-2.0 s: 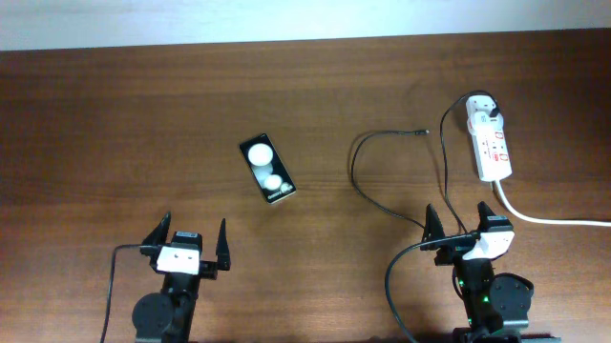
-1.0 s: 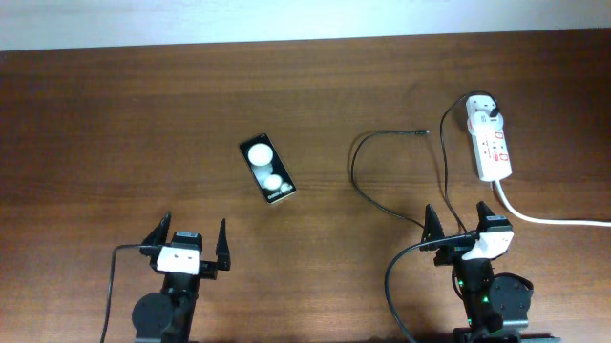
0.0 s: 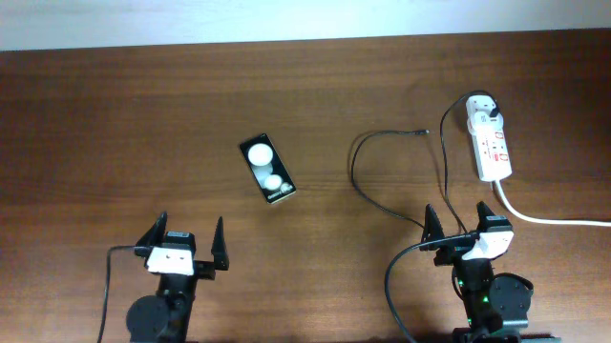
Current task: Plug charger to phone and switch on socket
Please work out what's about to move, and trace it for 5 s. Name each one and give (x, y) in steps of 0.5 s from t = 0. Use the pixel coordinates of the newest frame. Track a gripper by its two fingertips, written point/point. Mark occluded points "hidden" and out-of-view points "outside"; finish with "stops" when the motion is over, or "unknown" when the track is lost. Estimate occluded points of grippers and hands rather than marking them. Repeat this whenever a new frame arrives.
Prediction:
black smartphone: (267, 169) (267, 169) (267, 169) (267, 169) (267, 169) (267, 172) (267, 173) (268, 173) (266, 171) (255, 161) (252, 156)
robot's left gripper: (167, 214)/(219, 218) (165, 144)/(221, 150) (194, 107)/(245, 87) (243, 162)/(284, 150) (250, 178)/(287, 163) (253, 179)/(280, 167) (247, 176)/(286, 173) (250, 180)/(288, 170) (258, 172)/(288, 163) (259, 124)/(295, 115) (235, 166)/(274, 158)

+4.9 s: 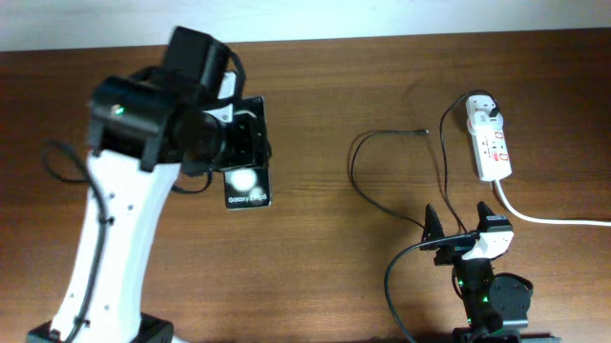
black smartphone: (245, 152) (277, 169) (287, 170) (289, 169) (291, 169) (292, 169) (291, 179) (294, 187) (295, 188) (294, 186) (289, 187)
robot's left gripper: (226, 158)/(268, 151) (264, 174)/(290, 151) (275, 174)/(300, 149) (282, 173)/(307, 148) (288, 176)/(313, 151) (278, 176)/(313, 145) (212, 219)/(238, 179) (262, 187)/(276, 152) (279, 187)/(283, 168) (286, 181)/(288, 175) (267, 175)/(268, 174)
robot's right gripper: (429, 206)/(477, 203) (406, 217)/(424, 216) (375, 198)/(394, 204) (303, 163)/(318, 166) (297, 167)/(302, 168) (295, 171)/(295, 171) (302, 182)/(302, 184) (297, 189)/(297, 190) (298, 187)/(298, 188) (297, 182)/(297, 183) (308, 188)/(319, 225)

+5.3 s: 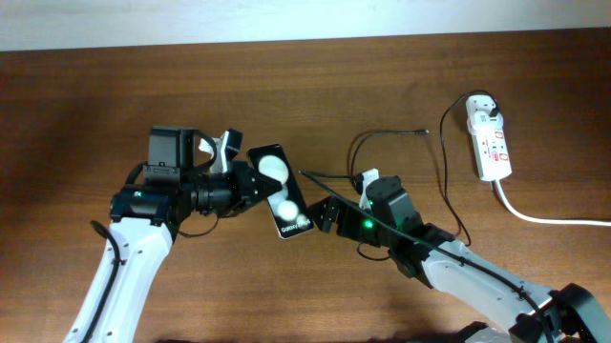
black smartphone: (281, 191) (281, 191) (281, 196) (279, 197) (285, 186) (295, 160) (302, 134) (302, 133) stops
black charging cable: (420, 173) (420, 173) (420, 173) (425, 184) (431, 189) (433, 196) (426, 212) stops
robot's left gripper: (277, 186)/(277, 186) (279, 186)/(279, 186) (278, 190)/(279, 190) (277, 193)/(277, 193) (276, 193)/(276, 193) (296, 152)/(297, 152) (301, 132)/(301, 132) stops
robot's right gripper: (310, 210)/(340, 219) (405, 107)/(452, 128) (386, 121)/(401, 138) (347, 176)/(374, 174) (368, 165)/(376, 167) (392, 161)/(392, 161) (331, 207)/(331, 206) (332, 209)/(332, 209) (329, 205)/(330, 205) stops

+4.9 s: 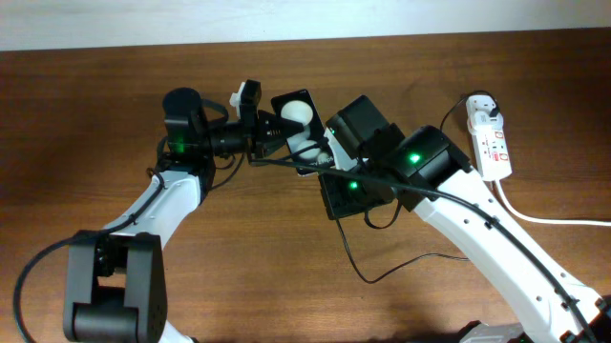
black smartphone: (303, 132) (294, 121) (309, 132) (340, 142) (335, 173) (327, 177) stops
black charging cable: (424, 210) (421, 206) (420, 208) (430, 212) (427, 223) stops
robot's left gripper: (302, 129)/(302, 128) (299, 120)/(299, 120) (309, 134)/(309, 134) (343, 136)/(344, 136) (336, 169)/(337, 169) (310, 170)/(327, 170) (189, 130)/(237, 128) (140, 269)/(201, 266) outside outside outside
robot's right gripper: (328, 203)/(329, 203) (322, 195)/(323, 195) (302, 188)/(338, 179) (398, 194)/(456, 190) (384, 188)/(441, 184) (384, 185)/(441, 192) (476, 171)/(545, 192) (518, 168)/(518, 169) (513, 132)/(513, 132) (502, 132)/(503, 133) (500, 132)/(500, 132)

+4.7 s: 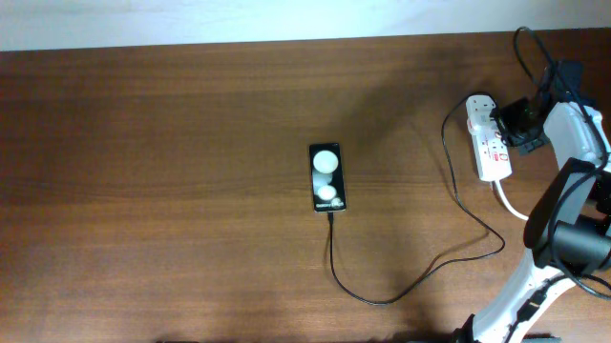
robot's left gripper: outside outside outside outside outside outside (123, 241)/(183, 236) (158, 219)/(208, 215) stops
robot's right gripper: (502, 131)/(502, 131) (494, 135)/(494, 135) (505, 134)/(505, 134) (494, 134)/(494, 134) (586, 131)/(586, 131) outside (527, 57)/(552, 64) (542, 103)/(576, 100) (531, 109)/(571, 108) (495, 154)/(535, 186) (461, 198)/(499, 213)

